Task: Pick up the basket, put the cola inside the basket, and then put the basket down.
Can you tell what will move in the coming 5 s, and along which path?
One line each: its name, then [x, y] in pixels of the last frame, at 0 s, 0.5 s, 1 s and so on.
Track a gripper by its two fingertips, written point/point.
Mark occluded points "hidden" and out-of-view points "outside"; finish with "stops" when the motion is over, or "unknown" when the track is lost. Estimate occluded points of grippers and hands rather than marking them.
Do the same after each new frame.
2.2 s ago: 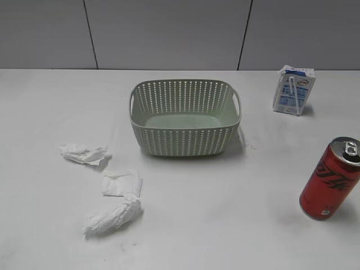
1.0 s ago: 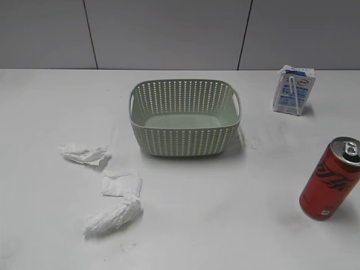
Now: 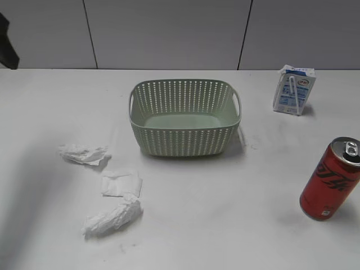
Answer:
green plastic basket: [185, 118] [185, 118] [185, 118] [185, 118] [193, 96] [173, 123] [152, 128] [154, 131] [159, 135] stops
robot's left gripper: outside/[10, 67] [80, 71]/[111, 73] [125, 108]/[152, 111] [133, 120]/[145, 121] [146, 92]/[146, 92] [126, 110]/[126, 110] [94, 120]/[94, 120] [98, 145]/[98, 145] [105, 137]/[105, 137] [107, 134]/[107, 134] [107, 133]/[107, 133]
robot's right gripper: outside outside outside outside outside outside outside outside [352, 137]/outside [335, 141]/outside [324, 159]/outside

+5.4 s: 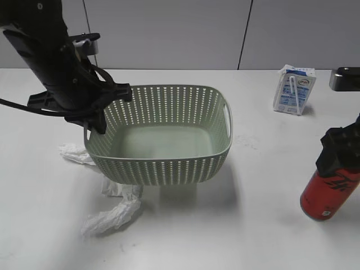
green plastic basket: [159, 135] [159, 135] [159, 135] [158, 135] [156, 138] [155, 140] [155, 140] [157, 138] [160, 134] [167, 127] [166, 132]
red cola can: [331, 178] [334, 142] [276, 57] [178, 91] [167, 118] [156, 125] [155, 124] [157, 123] [160, 120] [166, 114] [165, 119]
robot's left gripper: [105, 132]/[105, 132] [104, 132]/[104, 132] [104, 132]/[104, 132] [104, 132]/[104, 132] [103, 134]/[103, 134] [101, 135]/[101, 135] [102, 135]/[102, 135] [102, 134]/[102, 134] [106, 131]/[106, 131] [117, 120]/[117, 120] [119, 128]/[122, 127]
robot's right gripper: [324, 170]/[359, 170] [328, 154]/outside [274, 25]/[305, 17] [161, 90]/[187, 73] [152, 116]/[175, 98] [144, 102]/[176, 82] [227, 43]/[261, 33] [315, 76]/[351, 70] outside outside outside

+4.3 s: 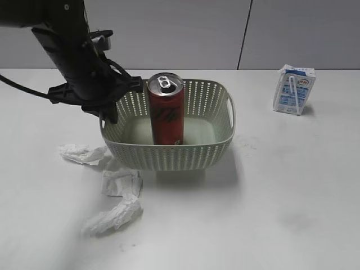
green plastic basket: [168, 124] [165, 132] stops
red cola can: [166, 110] [164, 119] stops
robot's left gripper: [116, 123]/[116, 123] [119, 129]/[119, 129] [103, 124]/[132, 123] [42, 68]/[82, 70] outside/[31, 80] outside outside stops

